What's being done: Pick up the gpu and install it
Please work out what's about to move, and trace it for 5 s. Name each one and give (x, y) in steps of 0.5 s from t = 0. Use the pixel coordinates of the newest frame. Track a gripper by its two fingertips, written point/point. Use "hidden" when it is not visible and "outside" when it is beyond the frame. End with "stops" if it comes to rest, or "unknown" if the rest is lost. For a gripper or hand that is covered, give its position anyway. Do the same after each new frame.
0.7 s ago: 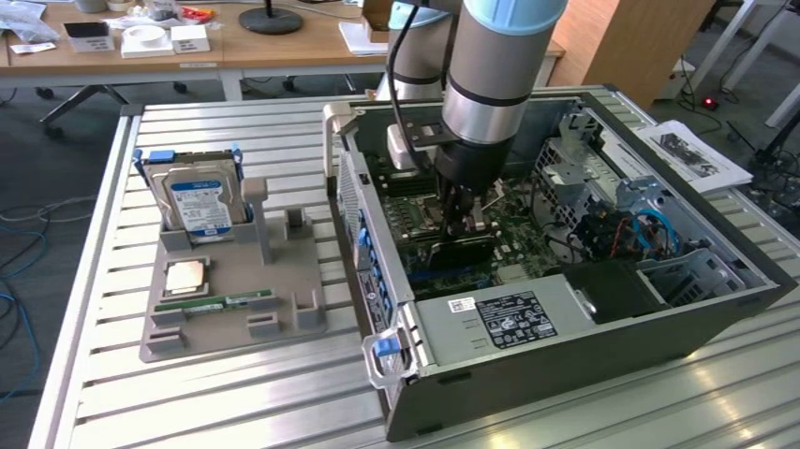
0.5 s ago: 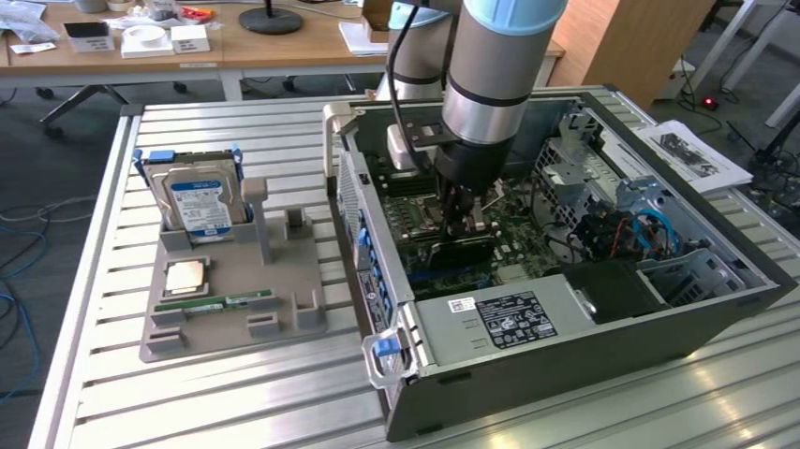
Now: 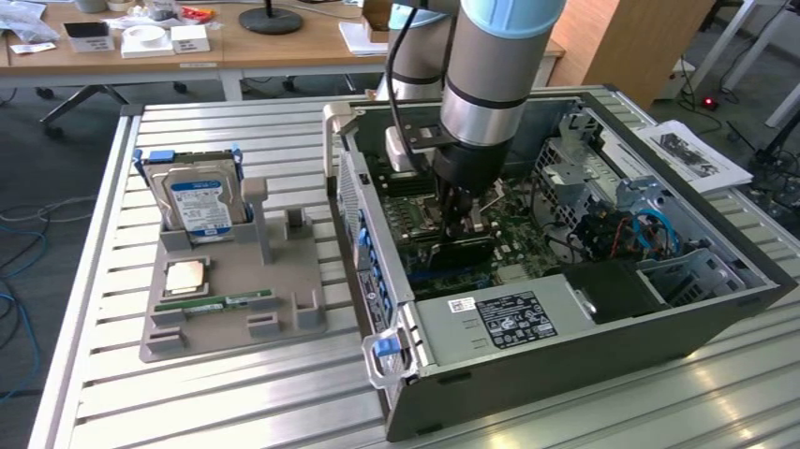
gripper: (445, 240)/(445, 241) (443, 242)/(443, 242) (442, 242)/(442, 243) (442, 243)/(442, 243) (442, 243)/(442, 243) (442, 243)/(442, 243) (442, 242)/(442, 242) (443, 237)/(443, 238) (445, 233)/(445, 234) (447, 229)/(448, 229) (449, 224)/(449, 224)

